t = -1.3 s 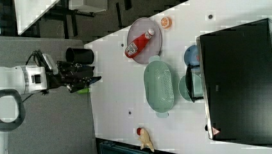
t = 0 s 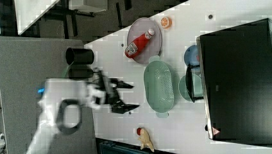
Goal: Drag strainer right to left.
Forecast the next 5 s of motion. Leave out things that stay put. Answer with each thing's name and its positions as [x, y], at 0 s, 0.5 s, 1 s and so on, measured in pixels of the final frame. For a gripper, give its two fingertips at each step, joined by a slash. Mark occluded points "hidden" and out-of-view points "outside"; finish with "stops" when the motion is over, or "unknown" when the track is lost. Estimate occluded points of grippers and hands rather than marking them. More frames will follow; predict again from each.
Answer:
green oval strainer: [159, 87] [158, 89] [156, 90] [155, 92] [150, 93] [144, 93] [138, 94] [129, 93] [120, 93] [116, 93] [111, 92]
black robot gripper: [134, 87]/[140, 106] [141, 87]/[146, 105] [148, 86]/[152, 105] [155, 86]/[158, 105] [150, 87]/[152, 105] [144, 88]/[145, 104] [138, 89]/[138, 104] [129, 88]/[130, 103] [121, 88]/[122, 102] [116, 88]/[116, 102] [110, 88]/[111, 101]

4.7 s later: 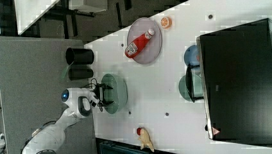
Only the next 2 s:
black robot gripper: [113, 88]/[114, 102] [106, 86]/[108, 99] [95, 80]/[101, 94] [99, 80]/[109, 98] [103, 80]/[116, 102]

